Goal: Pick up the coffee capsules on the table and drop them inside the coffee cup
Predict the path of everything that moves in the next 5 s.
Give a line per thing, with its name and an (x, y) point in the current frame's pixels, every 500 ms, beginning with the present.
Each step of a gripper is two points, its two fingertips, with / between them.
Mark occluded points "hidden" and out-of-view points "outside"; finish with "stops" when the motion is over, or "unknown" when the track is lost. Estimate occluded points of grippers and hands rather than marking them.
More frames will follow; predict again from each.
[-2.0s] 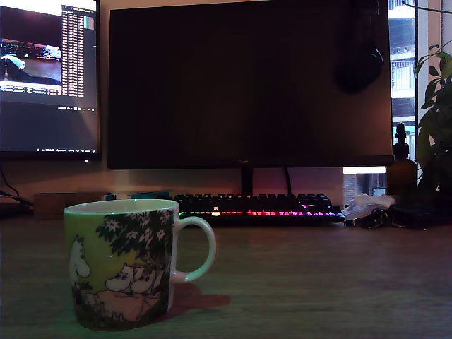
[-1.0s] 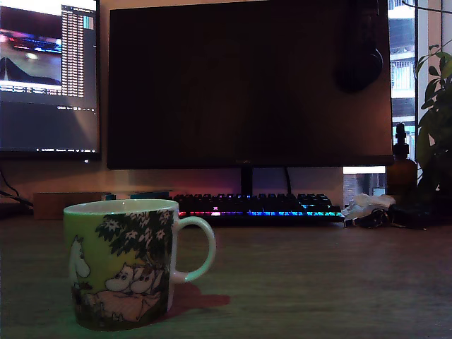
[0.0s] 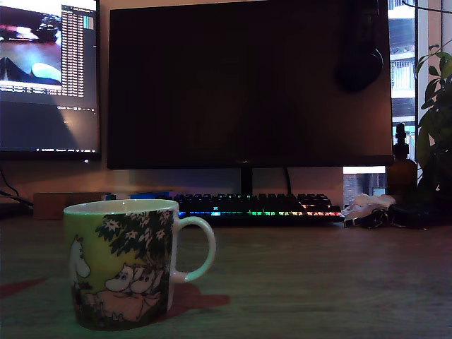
black robot gripper: outside outside outside outside (94, 221)/(56, 218) (111, 237)/(73, 230) (124, 235)/(88, 228) (143, 232)/(108, 225) (147, 236)/(113, 230) (151, 235)/(119, 230) (148, 235)/(121, 230)

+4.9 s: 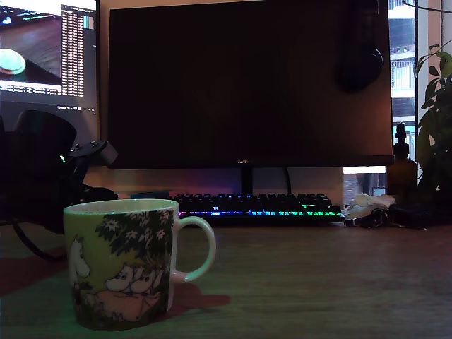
white coffee capsule: hidden hidden hidden hidden (115, 185) (110, 170) (99, 143) (81, 130) (96, 115) (109, 108) (93, 146)
black robot gripper: (148, 237)/(120, 231) (149, 229)/(124, 225) (150, 221)/(128, 218) (149, 213)/(131, 211) (143, 203)/(127, 201) (133, 182)/(119, 180) (121, 154)/(107, 153) (108, 143)/(91, 142) (125, 131)/(108, 132) (137, 126)/(122, 127) (127, 169)/(109, 167)

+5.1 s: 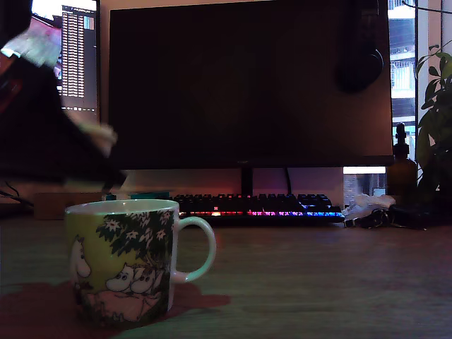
white coffee capsule: (89, 155) (82, 164) (93, 176) (103, 178) (111, 178) (111, 177) hidden hidden hidden hidden hidden
black robot gripper: (124, 179)/(106, 177) (119, 186)/(100, 184) (128, 195)/(110, 192) (137, 197)/(119, 196) (145, 198)/(127, 198) (148, 196)/(127, 198) (157, 189)/(128, 197) (156, 181)/(126, 185) (141, 119)/(110, 124) (104, 118)/(80, 118) (88, 108)/(70, 108)

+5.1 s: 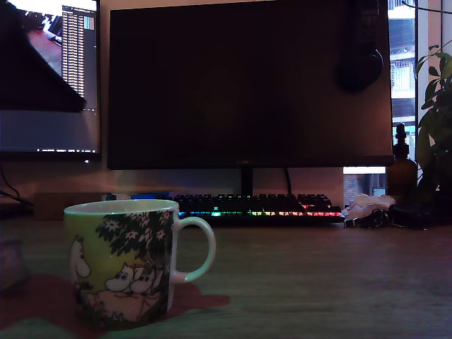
black robot gripper: (85, 105)/(69, 106) (54, 98)/(42, 99) outside outside outside outside outside outside outside outside outside

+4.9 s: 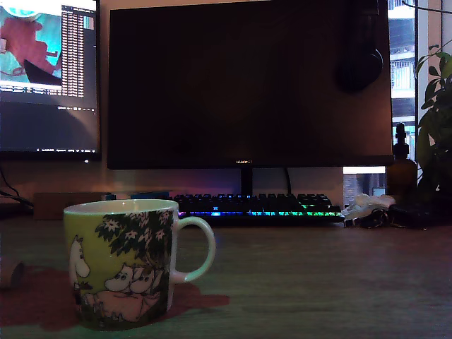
pale green coffee capsule: (1, 273) (2, 272) (2, 271) (2, 271) (2, 271) (2, 271) (2, 264) (2, 245) (3, 227) (14, 178) (40, 140)
black robot gripper: outside outside (4, 208)/(0, 227) (18, 239)/(0, 261) (20, 250)/(0, 274) (15, 260)/(0, 280) (14, 259)/(0, 275) (13, 243)/(1, 258) (12, 227)/(1, 240) (20, 178)/(14, 188) (52, 138)/(47, 146)

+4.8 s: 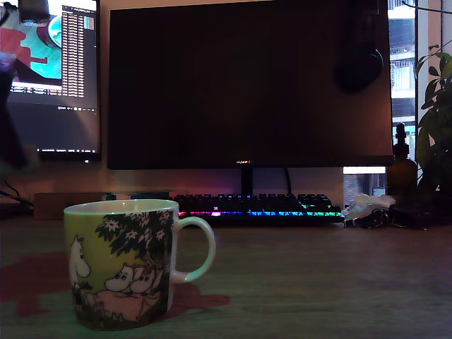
pale green coffee capsule: (12, 160) (81, 112) (107, 121) (119, 132) (116, 143) (113, 153) (111, 158) hidden hidden hidden hidden
black robot gripper: (22, 160)/(17, 167) (97, 107)/(92, 113) (121, 112)/(117, 119) (133, 120)/(130, 128) (134, 131)/(131, 138) (134, 141)/(131, 148) (133, 148)/(124, 156) (138, 149)/(115, 160) (136, 144)/(111, 155) (106, 130)/(93, 131) (50, 116)/(41, 116)

